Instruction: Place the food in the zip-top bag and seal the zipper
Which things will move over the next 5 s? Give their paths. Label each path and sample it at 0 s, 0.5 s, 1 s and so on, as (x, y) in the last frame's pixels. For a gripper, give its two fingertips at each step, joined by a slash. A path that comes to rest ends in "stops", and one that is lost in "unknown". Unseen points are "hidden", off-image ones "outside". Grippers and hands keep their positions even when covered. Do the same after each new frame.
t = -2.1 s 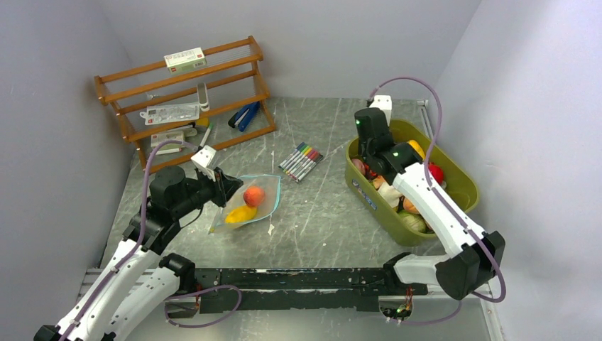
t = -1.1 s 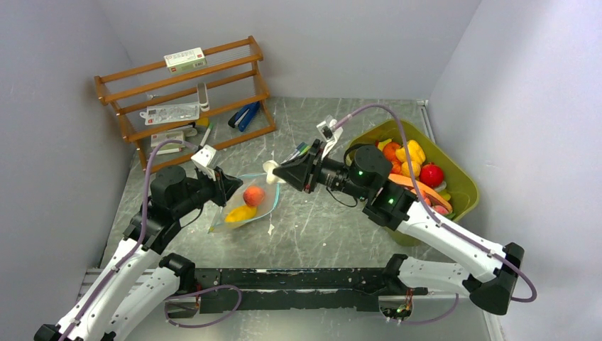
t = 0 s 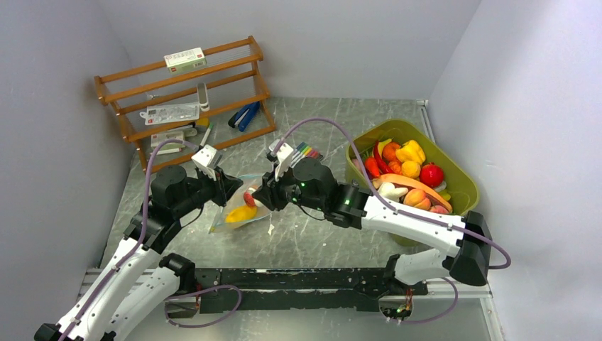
white toy mushroom: (255, 198) (254, 207) (252, 214) stops
orange toy carrot: (373, 167) (373, 167) (373, 167) hidden hidden (373, 167) (373, 167) (374, 166) (377, 162) (386, 143) (370, 129)
robot's right gripper: (253, 194)/(256, 190) (250, 190)/(256, 184) (270, 168)/(279, 163) (326, 143)/(341, 143) (369, 153)/(379, 157) (380, 165)/(388, 171) (374, 172)/(379, 177) (376, 172)/(379, 175) (382, 166)/(385, 169) (391, 148)/(395, 151) (394, 138)/(398, 140)

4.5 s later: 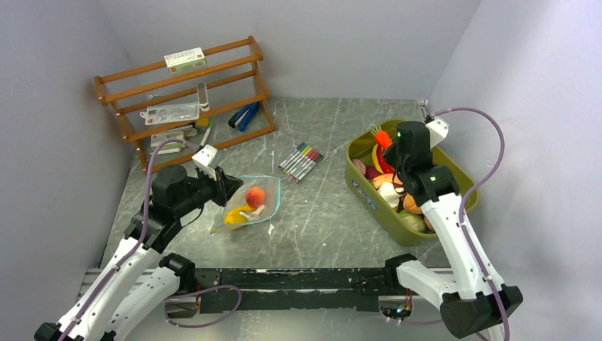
orange toy carrot: (386, 143) (370, 129) (350, 128) (319, 153) (292, 179) (268, 195) (250, 201) (244, 202) (244, 206) (248, 218) (248, 216)
robot's right gripper: (391, 148)/(395, 151) (393, 137)/(398, 139) (359, 137)/(362, 137) (337, 160)/(340, 157) (323, 175)/(324, 172) (293, 192)/(295, 188) (268, 192)/(270, 188) (261, 194)/(263, 191) (256, 196)/(259, 192) (255, 200)/(264, 187) (266, 179)/(281, 167)

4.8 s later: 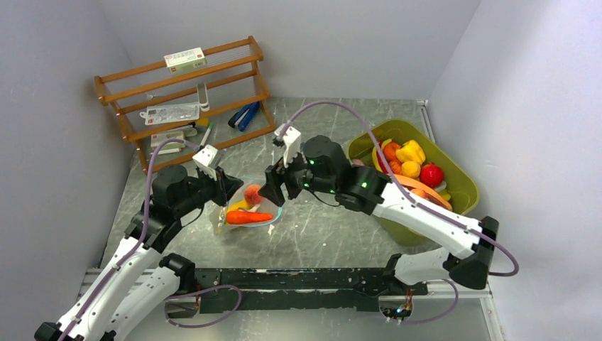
small reddish peach: (253, 194) (256, 189) (260, 184) (259, 182) (259, 182) (260, 182) (260, 183) stops
yellow mango-like fruit: (240, 207) (243, 203) (246, 199) stops
white toy mushroom: (252, 210) (254, 205) (256, 200) (256, 198) (255, 199) stops
orange toy carrot: (246, 218) (250, 213) (253, 208) (254, 208) (252, 210) (250, 212) stops
robot's left gripper: (242, 180)/(242, 180) (244, 171)/(244, 171) (244, 168)/(244, 168) (240, 163)/(241, 163) (238, 168)/(238, 168) (242, 174)/(242, 174) (246, 177)/(246, 177) stops
robot's right gripper: (259, 190)/(272, 176) (286, 173)/(301, 173) (277, 194)/(288, 198) (273, 191)/(273, 191) (256, 192)/(256, 192) (272, 192)/(278, 192) (286, 167)/(300, 166) (352, 136)/(366, 139) (387, 149)/(397, 155) (412, 166)/(421, 179) (420, 172)/(431, 194)

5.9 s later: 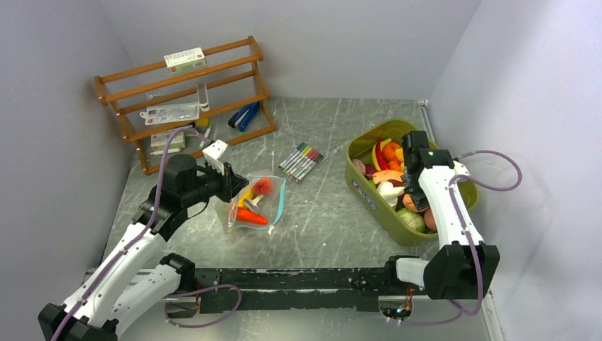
large orange peach: (416, 201) (416, 198) (415, 201) (411, 202) (412, 202) (412, 202) (415, 187) (403, 162) (358, 160) (292, 182) (260, 186)
robot's left gripper: (247, 180)/(247, 180) (247, 180)/(247, 180) (247, 179)/(247, 179) (246, 178)/(246, 179) (246, 178)/(246, 179) (245, 178)/(246, 178) (246, 178)/(246, 178) (249, 175)/(250, 176) (248, 168)/(249, 168) stops
robot's right gripper: (414, 190)/(422, 205) (416, 181)/(423, 196) (414, 169)/(424, 186) (413, 177)/(423, 198) (413, 183)/(424, 206) (410, 192)/(417, 211) (419, 178)/(426, 198) (394, 156)/(407, 169) (363, 150)/(376, 157) (288, 182)/(302, 180) (252, 193)/(268, 188)

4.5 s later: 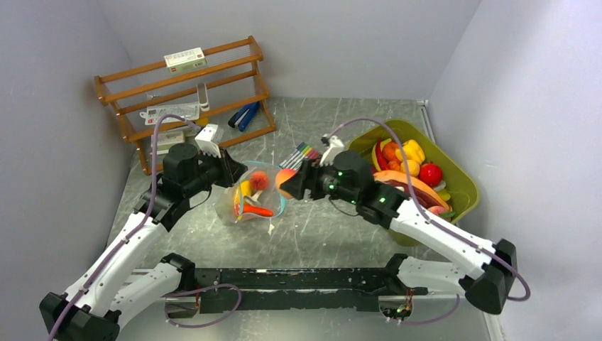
large orange peach: (288, 184) (258, 187) (257, 188) (256, 188) (253, 189) (260, 195) stops
robot's left gripper: (246, 166)/(246, 166) (247, 168)/(247, 168) (247, 169)/(248, 169) (247, 168)/(247, 169) (246, 170)/(247, 170) (247, 177)/(247, 177) stops
robot's right gripper: (283, 185)/(297, 182) (251, 193)/(268, 188) (250, 194)/(266, 190) (249, 193)/(271, 187) (263, 187)/(281, 181) (324, 155)/(338, 155) (382, 158)/(396, 166) (400, 179)/(410, 188) (396, 184)/(405, 193) (399, 185)/(402, 189) (401, 184)/(403, 187)

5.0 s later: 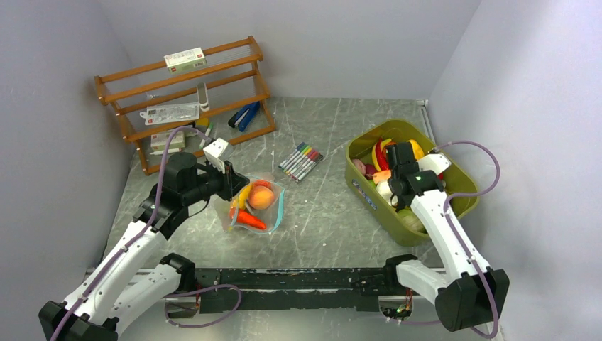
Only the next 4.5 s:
white garlic bulb: (388, 192) (388, 186) (358, 187) (328, 188) (295, 192) (277, 196) (259, 199) (248, 203) (245, 206) (243, 210)
robot's right gripper: (401, 183)/(404, 186) (405, 174)/(407, 177) (397, 156)/(400, 158) (370, 147)/(372, 148) (297, 173)/(300, 174) (259, 185)/(262, 185) (256, 182)/(259, 181) (250, 188)/(256, 187) (255, 189)/(267, 187) (278, 201)/(292, 200)

